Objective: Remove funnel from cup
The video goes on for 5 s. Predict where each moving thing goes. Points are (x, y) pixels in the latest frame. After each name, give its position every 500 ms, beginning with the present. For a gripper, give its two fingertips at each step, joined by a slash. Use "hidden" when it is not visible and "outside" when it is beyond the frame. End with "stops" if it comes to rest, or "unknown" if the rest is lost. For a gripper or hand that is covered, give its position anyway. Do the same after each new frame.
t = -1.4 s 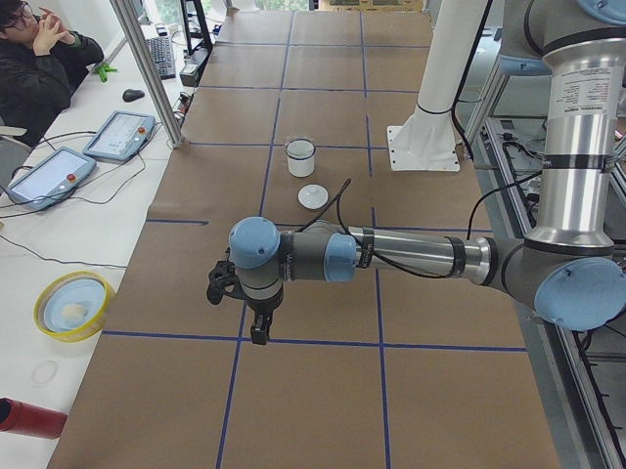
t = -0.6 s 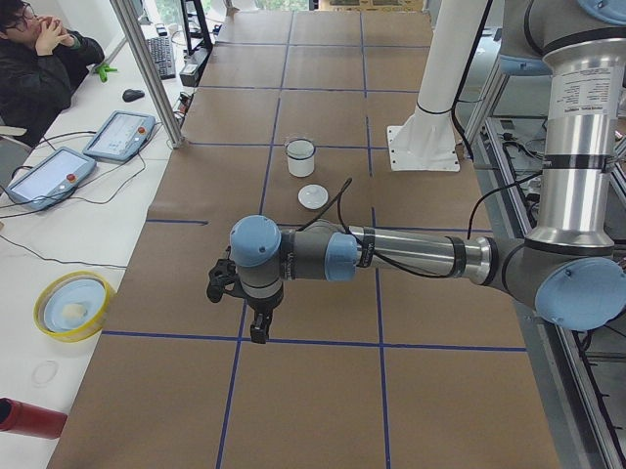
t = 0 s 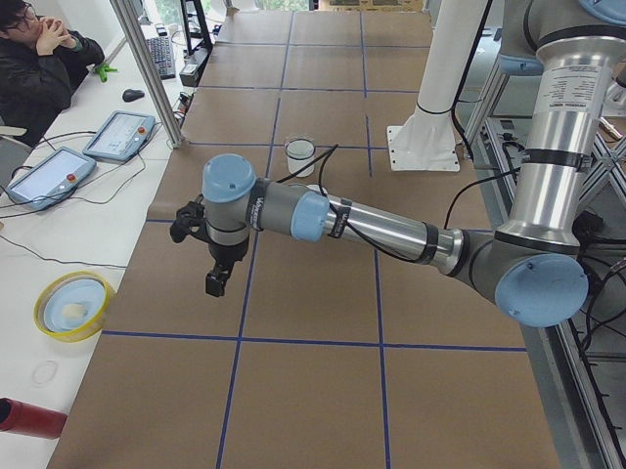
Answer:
clear glass funnel: (299, 149) (299, 149) (299, 149) (299, 149) (299, 149) (299, 149) (299, 148) (299, 146) (297, 143) (276, 128) (254, 113)
robot's left gripper: (219, 291)/(236, 260) (191, 241)/(207, 211) (222, 181)/(230, 156) (263, 141)/(262, 120) (287, 131)/(282, 114) (296, 138)/(291, 123) (296, 142)/(294, 133) (296, 139)/(295, 136) (296, 131)/(296, 130) (290, 106)/(290, 105) (253, 91)/(253, 90)

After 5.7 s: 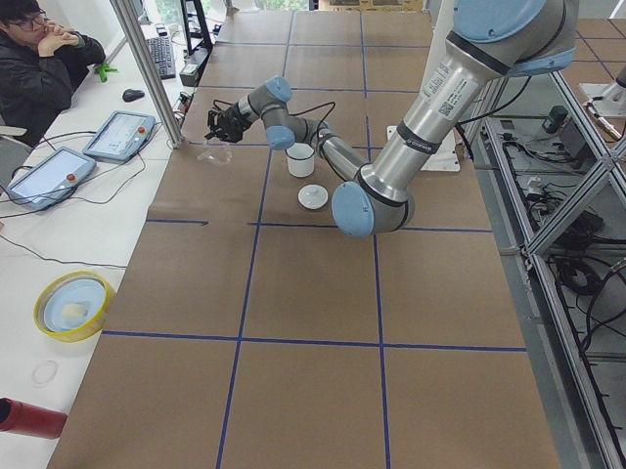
clear glass funnel: (216, 152) (219, 165) (221, 177) (224, 190) stops
robot's left gripper: (208, 137)/(208, 136) (210, 171)/(210, 170) (214, 176)/(213, 175) (217, 177)/(216, 176) (225, 176)/(214, 158) (246, 162)/(238, 138) (277, 179)/(279, 158) (294, 199)/(297, 179) (302, 198)/(305, 180) (305, 197)/(308, 180) (308, 199)/(311, 183)

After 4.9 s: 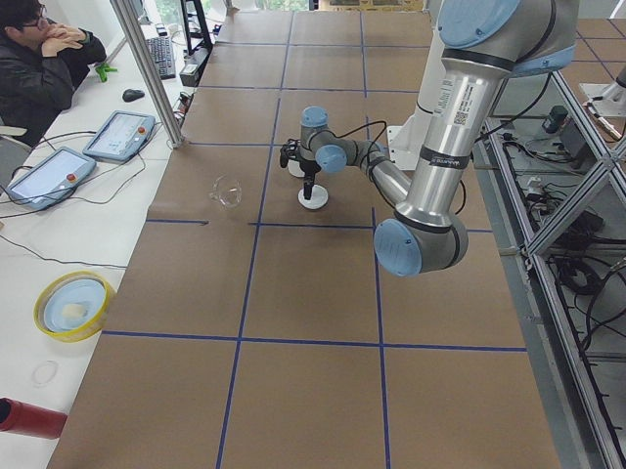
white round lid: (313, 196) (313, 196) (313, 196) (313, 196) (313, 196) (313, 195) (312, 190) (306, 168) (301, 146) (296, 138) (297, 143)
robot's left gripper: (307, 199)/(310, 182) (308, 199)/(311, 182) (309, 198)/(312, 181) (312, 198)/(314, 182) (312, 199)/(314, 183) (312, 198)/(314, 185) (312, 192)/(313, 184) (308, 162)/(309, 155) (300, 133)/(299, 127) (296, 137)/(296, 131) (298, 143)/(297, 137)

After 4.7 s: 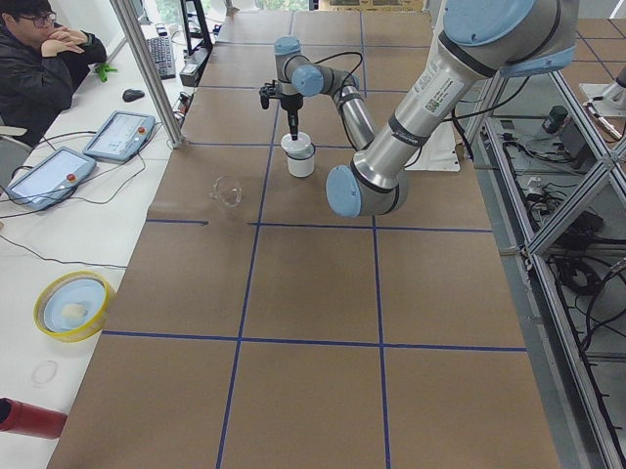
robot's left gripper: (295, 140)/(295, 135) (300, 145)/(299, 139) (302, 145)/(301, 139) (303, 146)/(302, 139) (304, 147)/(302, 132) (297, 142)/(297, 125) (257, 161)/(265, 142) (214, 238)/(234, 215) (246, 324)/(258, 290) (258, 342)/(268, 306) (256, 339)/(267, 304)

